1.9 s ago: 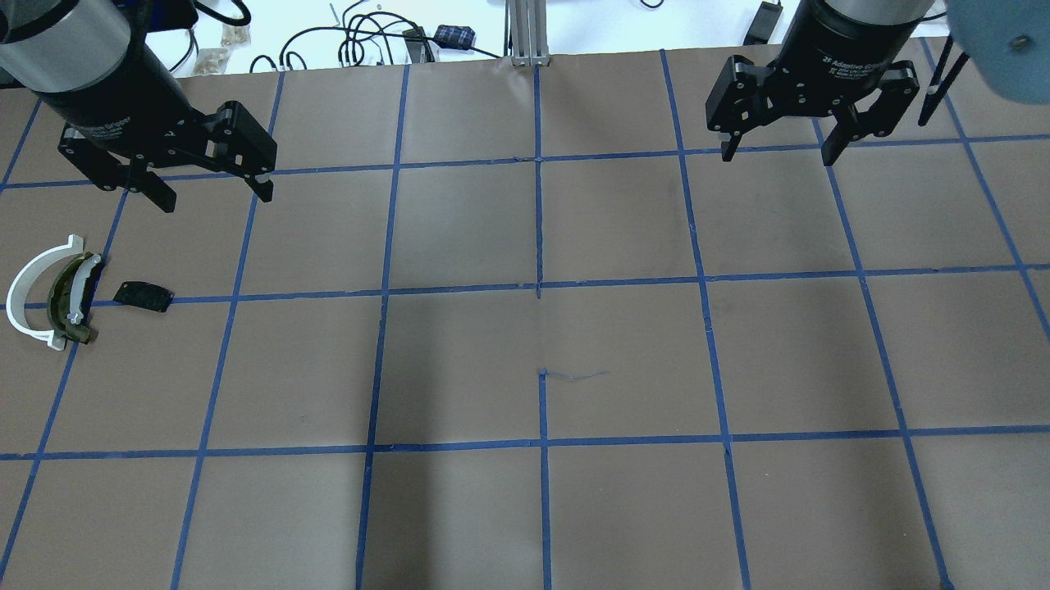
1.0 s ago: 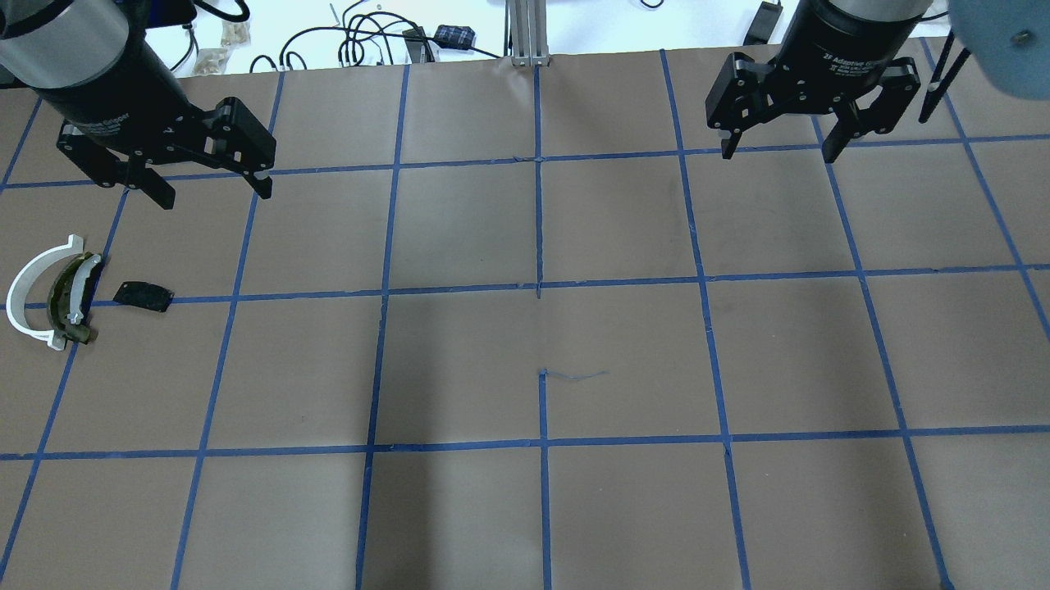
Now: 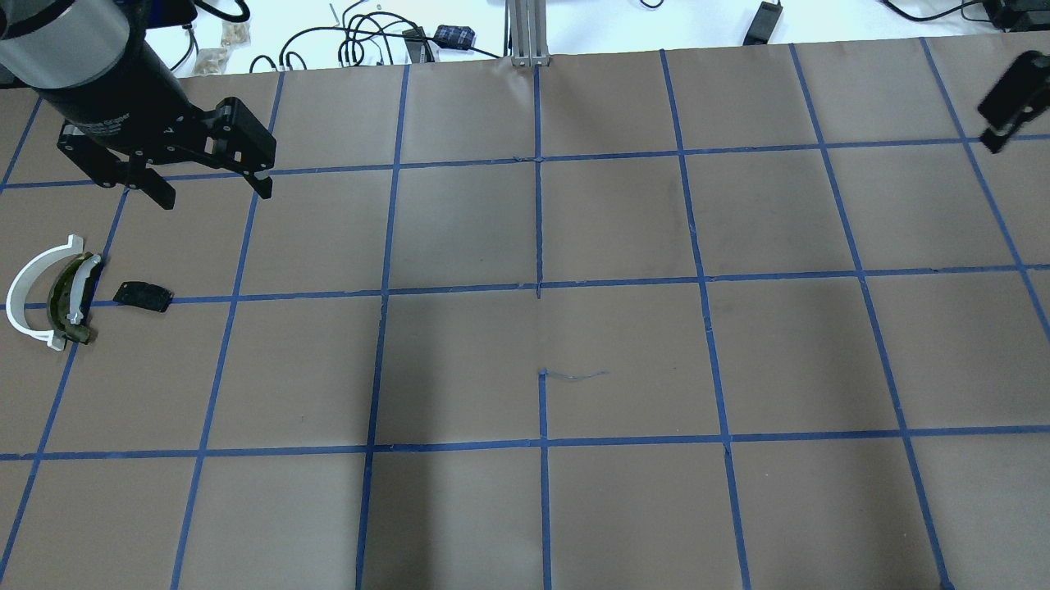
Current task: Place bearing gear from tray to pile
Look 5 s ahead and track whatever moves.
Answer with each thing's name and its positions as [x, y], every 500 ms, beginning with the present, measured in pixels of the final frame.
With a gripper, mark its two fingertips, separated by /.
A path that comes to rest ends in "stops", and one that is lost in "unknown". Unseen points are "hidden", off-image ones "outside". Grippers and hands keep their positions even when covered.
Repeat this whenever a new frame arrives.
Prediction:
robot's right gripper: [1002, 144]/outside outside outside outside outside outside outside outside outside outside [1006, 178]/[1029, 168]

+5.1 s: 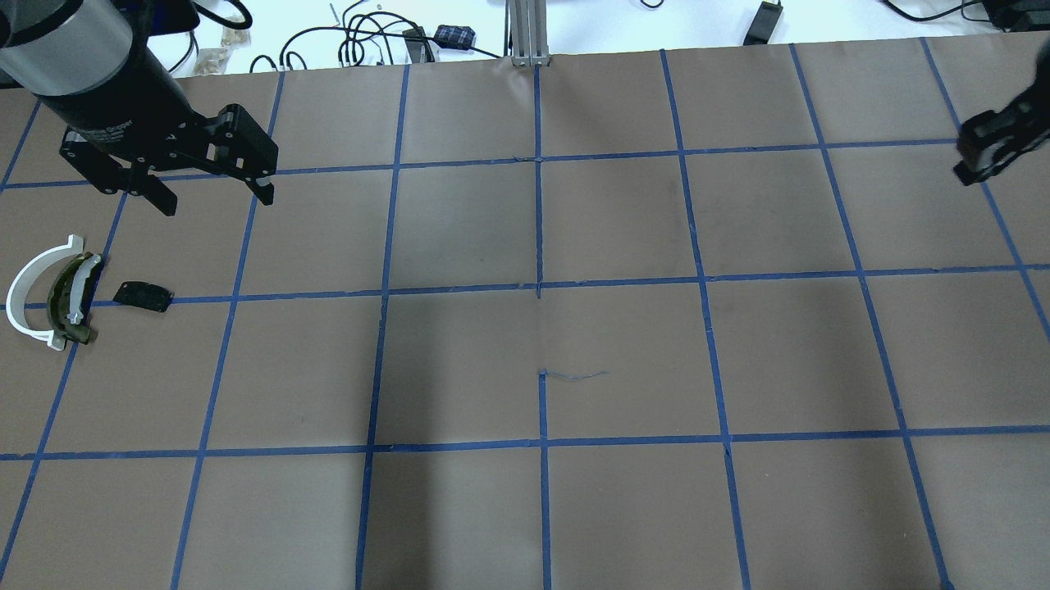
robot's left gripper: [178, 208]/[267, 197] [179, 207]/[268, 197] [171, 202]/[260, 193] [170, 204]/[259, 195] [183, 213]/[272, 202] [319, 239]/[396, 235] [434, 272]/[496, 279] [468, 292]/[525, 299] [485, 307]/[531, 315] [498, 313]/[511, 315] [474, 286]/[483, 289]
robot's right gripper: [966, 175]/[989, 167] [691, 199]/[713, 195] [545, 237]/[563, 233] [521, 223]/[576, 215] [612, 159]/[691, 150] [793, 138]/[883, 118] [953, 145]/[1048, 111] outside outside outside outside

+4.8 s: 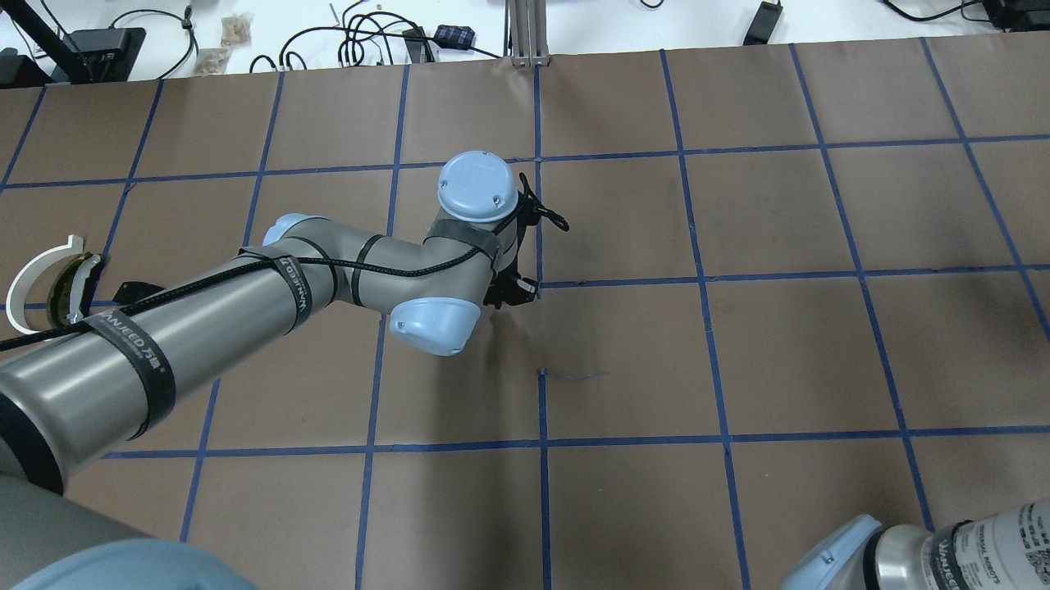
robot's left gripper: [488, 300]/[497, 302] [384, 261]/[393, 263] [196, 291]/[205, 292] [145, 340]/[153, 341] [129, 330]/[170, 331] [161, 293]/[223, 292] [240, 250]/[308, 248] [292, 234]/[360, 223] [333, 245]/[396, 222] [356, 262]/[417, 237] [342, 274]/[404, 253]
robot's right gripper: outside outside outside outside outside outside outside [1032, 217]/outside [775, 227]/[799, 225] [584, 239]/[604, 240] [537, 271]/[554, 273]

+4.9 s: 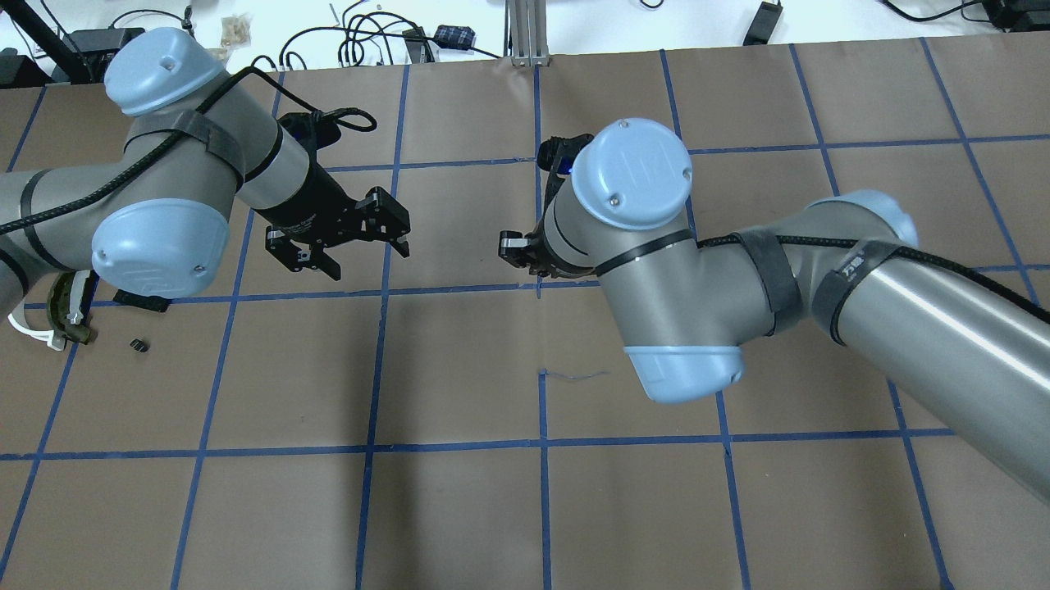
robot's left gripper: [344, 272]/[406, 251] [342, 289]/[404, 269] [375, 293]/[436, 272] [465, 311]/[524, 299] [534, 308]/[593, 296] [551, 311]/[608, 303] [561, 311]/[607, 306] [567, 317]/[599, 313] [574, 315]/[589, 314] [492, 271]/[508, 269] [300, 238]/[316, 238]
robot's right gripper: [538, 269]/[555, 271] [528, 269]/[565, 274] [534, 219]/[605, 231] [631, 165]/[718, 174] [701, 146]/[797, 148] [719, 124]/[813, 118] [717, 128]/[809, 122] [710, 137]/[802, 134] [714, 147]/[807, 144] stops

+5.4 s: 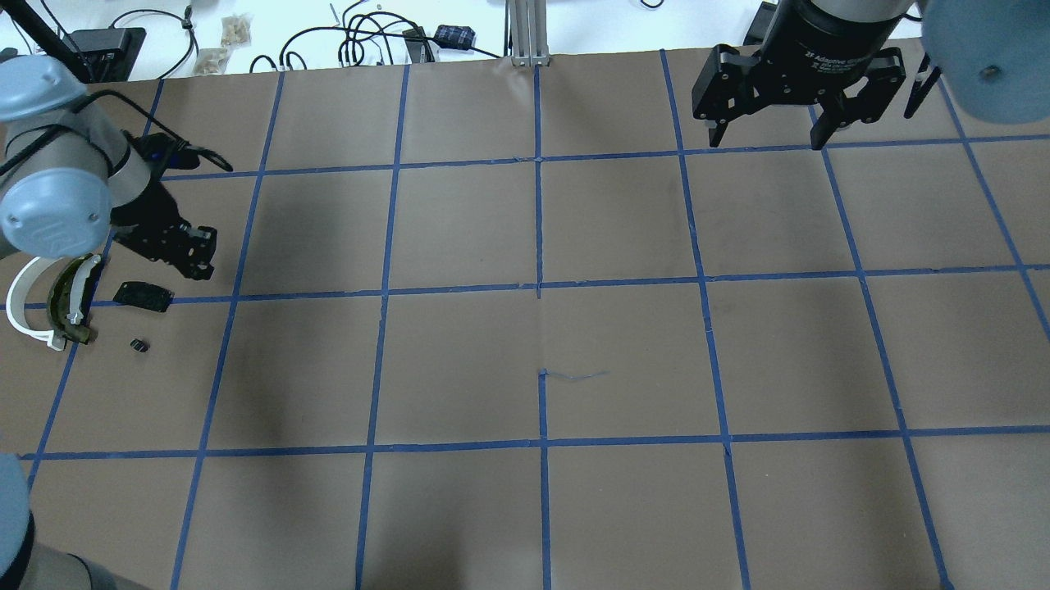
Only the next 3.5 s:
robot's left gripper: [198, 269]/[213, 270] [169, 318]/[183, 320] [160, 326]/[174, 328] [147, 333]/[161, 335] [142, 331]/[168, 334] [135, 291]/[189, 296] [169, 211]/[237, 210] [252, 165]/[333, 162]

